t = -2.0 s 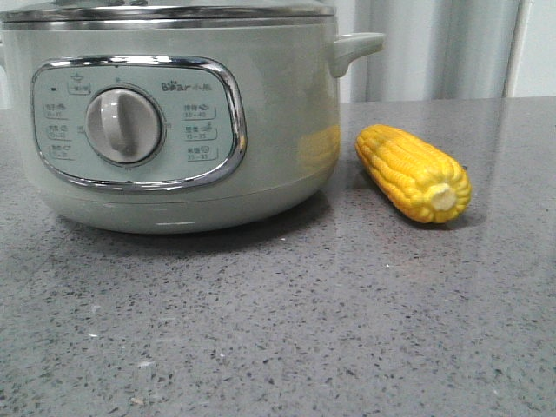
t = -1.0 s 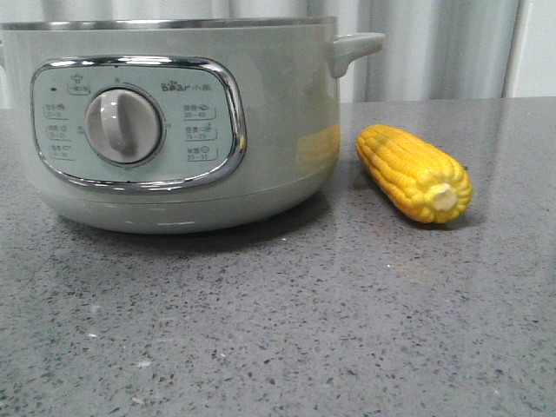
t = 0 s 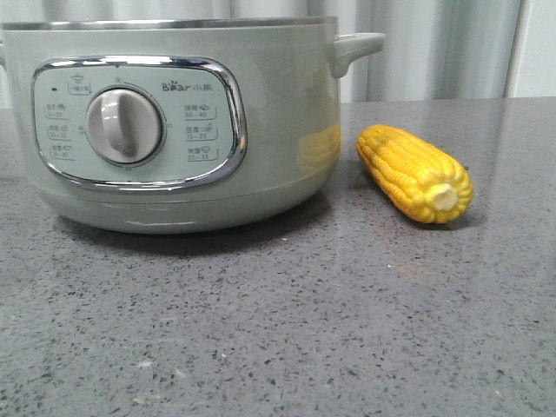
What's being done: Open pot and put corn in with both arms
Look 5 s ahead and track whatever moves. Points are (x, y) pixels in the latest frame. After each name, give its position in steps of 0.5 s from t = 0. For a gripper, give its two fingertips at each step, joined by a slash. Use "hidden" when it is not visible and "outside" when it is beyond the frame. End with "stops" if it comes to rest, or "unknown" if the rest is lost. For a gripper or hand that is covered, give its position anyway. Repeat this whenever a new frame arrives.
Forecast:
glass pot lid with steel rim: hidden (7, 155) (11, 176) (14, 191) stops
yellow corn cob: (414, 174) (414, 174) (414, 174) (414, 174) (414, 174) (414, 174) (409, 173) (403, 173) (468, 63) hidden (160, 19)
right gripper: outside outside outside outside outside outside outside (392, 177)/(453, 167) (463, 59)/(519, 50) outside outside

